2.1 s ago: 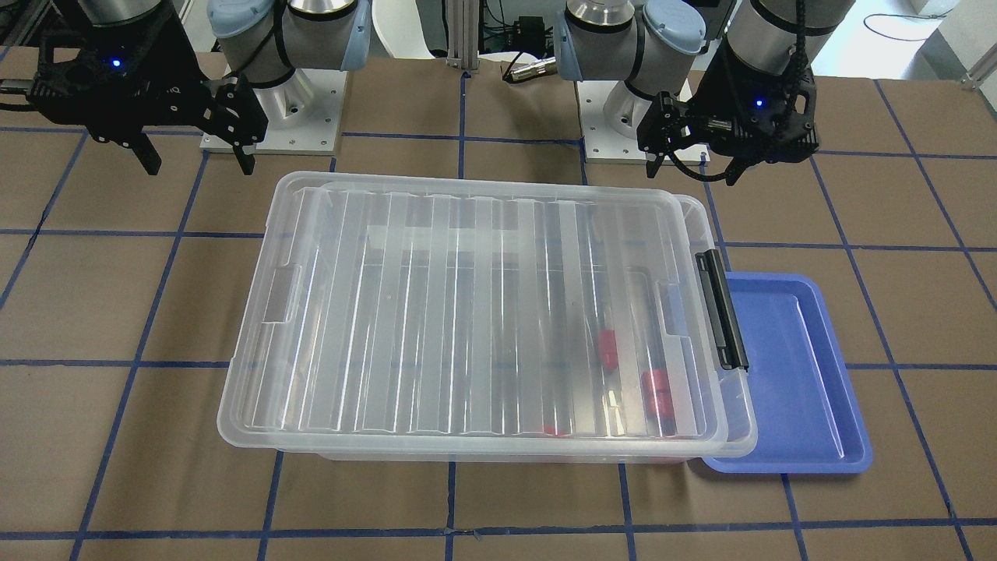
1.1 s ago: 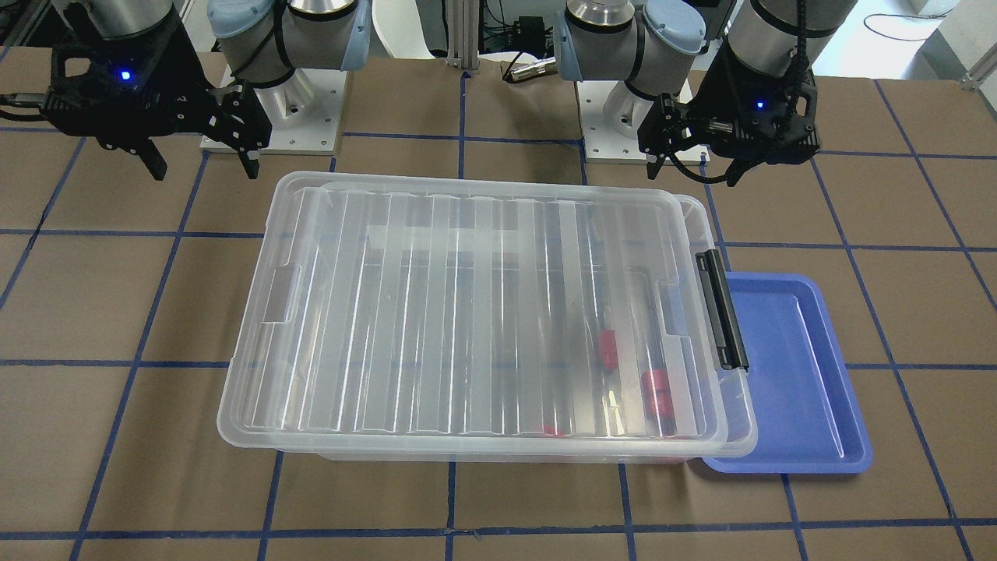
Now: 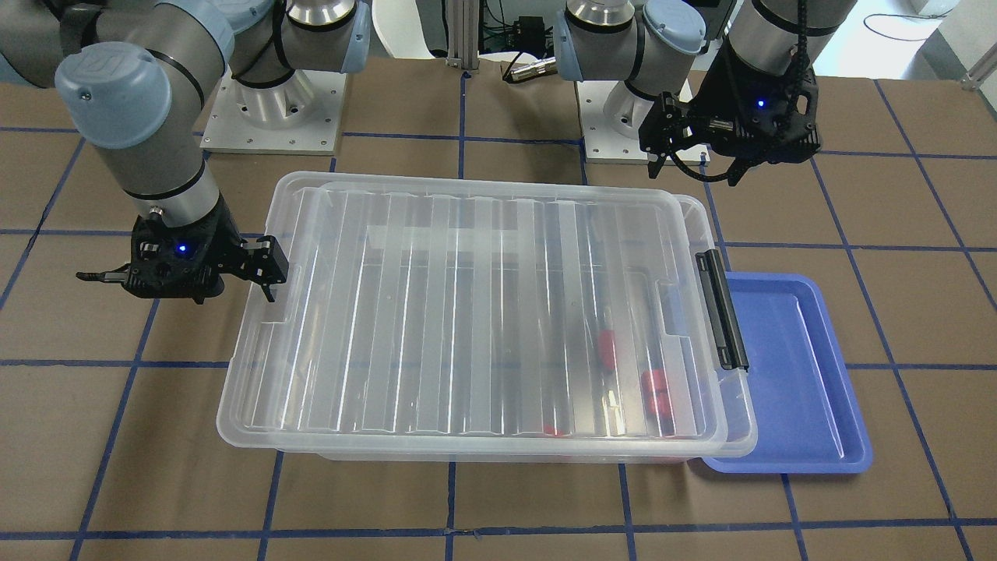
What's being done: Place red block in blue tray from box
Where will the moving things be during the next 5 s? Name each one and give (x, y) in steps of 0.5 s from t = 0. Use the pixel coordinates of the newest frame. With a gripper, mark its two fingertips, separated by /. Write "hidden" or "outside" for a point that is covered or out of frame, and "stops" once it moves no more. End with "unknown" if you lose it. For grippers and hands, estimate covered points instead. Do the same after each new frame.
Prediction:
clear plastic box lid: (477, 309) (440, 307) (404, 306) (370, 304) (338, 303) (305, 301) stops
robot's left gripper: (726, 182)/(654, 175) (726, 183)/(655, 175) (727, 183)/(656, 175) (730, 184)/(659, 178) (728, 201)/(659, 195) (712, 241)/(646, 239) (685, 291)/(622, 289) (659, 318)/(608, 318) (645, 330)/(598, 330) (636, 339)/(591, 339) (627, 344)/(592, 345)
robot's right gripper: (271, 295)/(206, 297) (240, 301)/(173, 302) (196, 302)/(128, 302) (159, 300)/(88, 299) (120, 295)/(48, 294) (93, 289)/(20, 288) (87, 286)/(14, 284) (74, 260)/outside (36, 180)/outside (60, 152)/outside (188, 164)/(105, 162)

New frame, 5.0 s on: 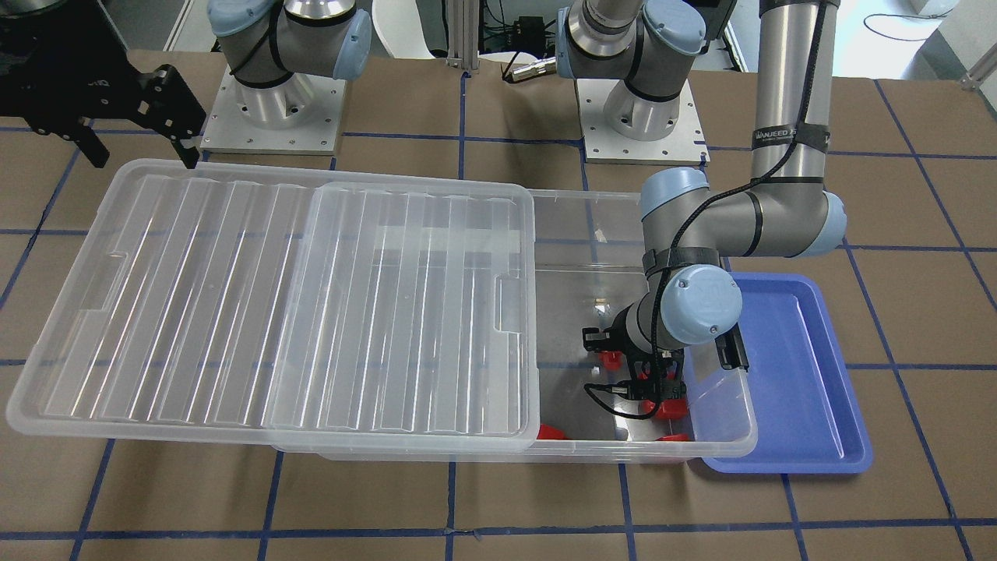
clear plastic box lid: (302, 299) (302, 299) (302, 299) (302, 299) (302, 299) (302, 299) (302, 299) (305, 299) (343, 303) (383, 305) (428, 306)
red block: (609, 354) (618, 355) (649, 346) (726, 317) (804, 288) (814, 319) (800, 348) (783, 371) (775, 376) (768, 380) (768, 380)
robot's left gripper: (627, 344)/(592, 345) (623, 351)/(602, 351) (638, 332)/(615, 333) (693, 283)/(667, 285) (802, 272)/(776, 275) (821, 309)/(799, 310) (800, 349)/(778, 349) (783, 365)/(763, 365) (777, 375)/(757, 376) (777, 375)/(751, 376) (818, 359)/(762, 361)
robot's right gripper: (186, 164)/(103, 162) (221, 169)/(138, 165) (220, 172)/(137, 167) (219, 171)/(136, 167) (161, 175)/(74, 172) (18, 184)/outside (43, 244)/outside (68, 260)/outside (99, 270)/(30, 267) (155, 289)/(87, 285) (206, 300)/(139, 295)

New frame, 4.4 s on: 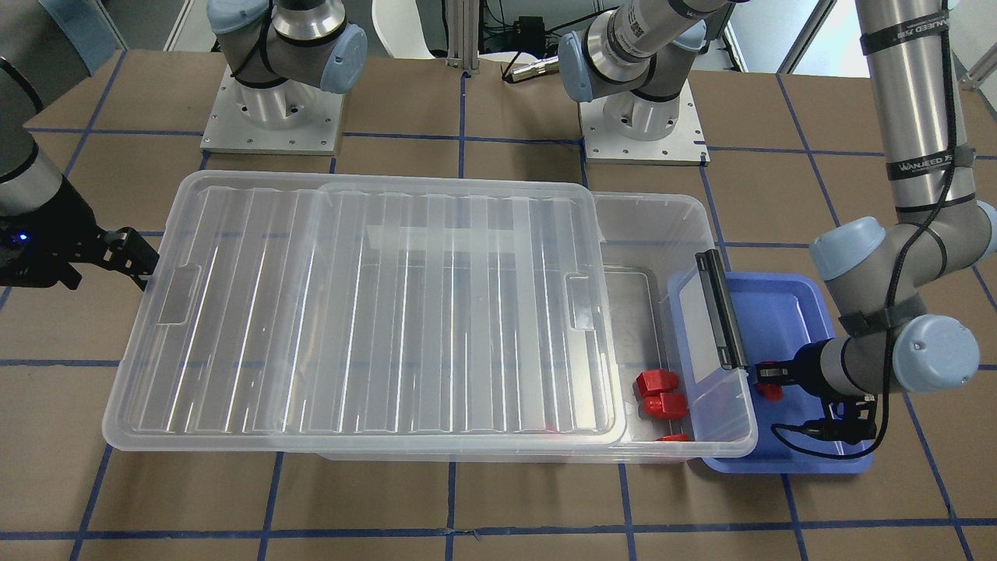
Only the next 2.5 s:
clear plastic box lid: (377, 305) (423, 306) (468, 307) (478, 307) stops
robot's left gripper: (775, 376)/(753, 376) (811, 363)/(757, 365) (861, 316)/(798, 316) (825, 250)/(752, 245) (744, 191)/(670, 187) (729, 178)/(656, 174)
robot's right gripper: (147, 286)/(79, 283) (200, 298)/(132, 294) (241, 303)/(173, 300) (242, 303)/(173, 301) (218, 238)/(139, 235) (259, 181)/(177, 177)

